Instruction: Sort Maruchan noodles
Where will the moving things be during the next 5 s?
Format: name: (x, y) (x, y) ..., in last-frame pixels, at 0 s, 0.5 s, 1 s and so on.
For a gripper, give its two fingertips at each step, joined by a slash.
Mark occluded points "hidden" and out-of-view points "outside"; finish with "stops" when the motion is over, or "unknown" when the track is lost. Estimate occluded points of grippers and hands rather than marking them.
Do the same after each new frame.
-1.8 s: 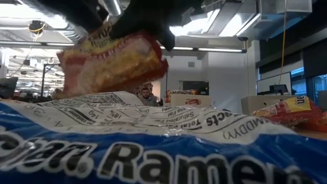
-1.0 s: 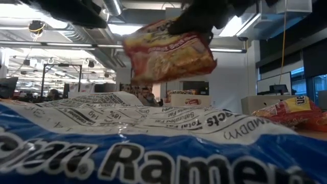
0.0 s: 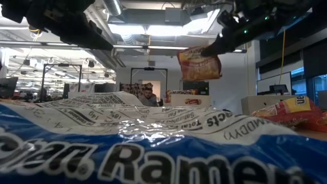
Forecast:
red ramen packet: (200, 63) (192, 79) (187, 89) (185, 90) (183, 95) (182, 102) stops
robot's left gripper: (112, 48)/(111, 47) (116, 42)/(116, 42) (118, 39)/(118, 39) stops
robot's right gripper: (200, 55)/(201, 55) (193, 72)/(193, 72) (189, 82)/(189, 82) (182, 79)/(182, 79) (183, 93)/(183, 93) (184, 95)/(185, 95) (186, 86)/(189, 84) (204, 46)/(200, 56) (293, 59)/(291, 79) (322, 84)/outside (297, 100)/(314, 107)

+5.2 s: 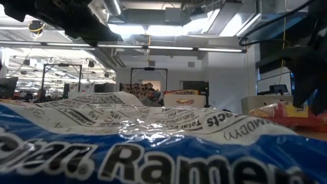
red ramen packet: (284, 114) (276, 114) (268, 113) (265, 113) (262, 114) (253, 114) (242, 112) (230, 109) (223, 111) (222, 111) (220, 111)
robot's left gripper: (117, 38)/(117, 37) (119, 39)/(118, 38) (119, 39)/(118, 38) (130, 30)/(129, 29) (174, 59)/(174, 59) (185, 86)/(185, 86) (207, 84)/(207, 84) (203, 115)/(204, 116) (193, 103)/(194, 103) (209, 111)/(209, 111) (180, 110)/(181, 111)
robot's right gripper: (296, 108)/(313, 115) (291, 108)/(293, 109) (271, 88)/(271, 88) (277, 92)/(278, 94) (282, 111)/(291, 113) (252, 109)/(255, 113) (246, 94)/(248, 93) (250, 117)/(252, 118) (246, 97)/(245, 103) (231, 108)/(234, 107) (246, 114)/(246, 116)

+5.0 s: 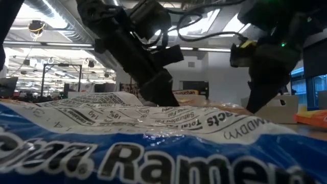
red ramen packet: (220, 111) (220, 111) (220, 111) (221, 111) (220, 109) (217, 106) (207, 97) (197, 91) (189, 89) (184, 92) (185, 99)
robot's left gripper: (180, 110)/(181, 111) (186, 90)/(186, 90) (201, 106)/(201, 106) (201, 115)/(202, 115) (200, 136)/(200, 136) (199, 133)/(200, 133) (171, 100)/(171, 100) (121, 74)/(120, 74) (114, 78)/(113, 78) stops
robot's right gripper: (246, 114)/(246, 116) (221, 87)/(225, 87) (210, 88)/(213, 96) (210, 105)/(212, 119) (211, 101)/(212, 119) (212, 103)/(212, 112) (203, 95)/(203, 98) (182, 63)/(182, 64) (183, 72)/(182, 71) (184, 91)/(183, 90) (182, 97)/(182, 96)

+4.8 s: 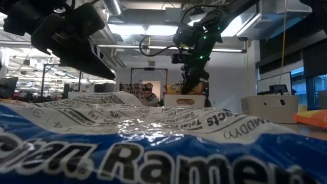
robot's left gripper: (114, 77)/(113, 77) (114, 76)/(114, 76) (117, 72)/(116, 72) (113, 79)/(113, 78) (106, 71)/(105, 71) (112, 113)/(112, 113) (138, 68)/(138, 68) (137, 108)/(137, 108) (144, 125)/(144, 125) (145, 126)/(146, 126) (148, 124)/(148, 124)
robot's right gripper: (183, 96)/(182, 95) (183, 92)/(183, 91) (188, 46)/(187, 51) outside/(181, 26) outside/(188, 26) (189, 55)/(188, 73) (183, 54)/(184, 73) (160, 60)/(162, 77) (162, 90)/(163, 100) (170, 111)/(168, 104) (155, 126)/(153, 113)

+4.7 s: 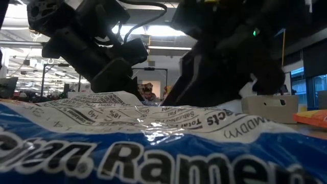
blue and yellow ramen packet: (152, 111) (154, 111) (156, 110) (157, 109) (173, 90) (189, 70) (209, 54) (237, 52) (230, 48) (204, 33) (200, 18)
robot's left gripper: (148, 124)/(148, 124) (148, 124)/(149, 124) (150, 124)/(150, 124) (150, 124)/(151, 124) (145, 113)/(145, 113) (120, 72)/(120, 72) (109, 69)/(108, 68) (113, 80)/(113, 80) (123, 76)/(123, 76) (134, 71)/(133, 71) (151, 35)/(150, 27)
robot's right gripper: (166, 123)/(162, 113) (145, 117)/(148, 105) (146, 104)/(151, 90) (154, 127)/(155, 109) (155, 113)/(156, 107) (172, 67)/(173, 66) (208, 47)/(208, 47) (238, 47)/(238, 47) (222, 34)/(222, 37) (209, 25)/(207, 29) (207, 3)/(204, 8)

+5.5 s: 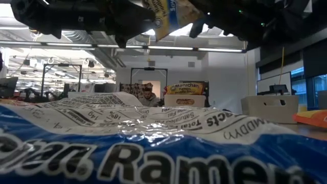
blue and yellow ramen packet: (173, 10) (168, 9) (167, 10) (154, 33) (132, 49) (106, 65) (98, 87) (98, 98) (99, 101) stops
robot's left gripper: (155, 24)/(154, 15) (155, 14)/(153, 4) (155, 16)/(154, 9) (154, 30)/(153, 24) (111, 59)/(110, 58) (100, 58)/(98, 59) (96, 80)/(93, 82) (91, 94)/(88, 95) (96, 91)/(96, 92) (99, 96)/(98, 96) (98, 96)/(97, 96)
robot's right gripper: outside outside/(168, 3) outside/(167, 6) outside/(177, 10) (188, 47)/(187, 56) (172, 70)/(175, 77) (172, 72)/(175, 79) stops

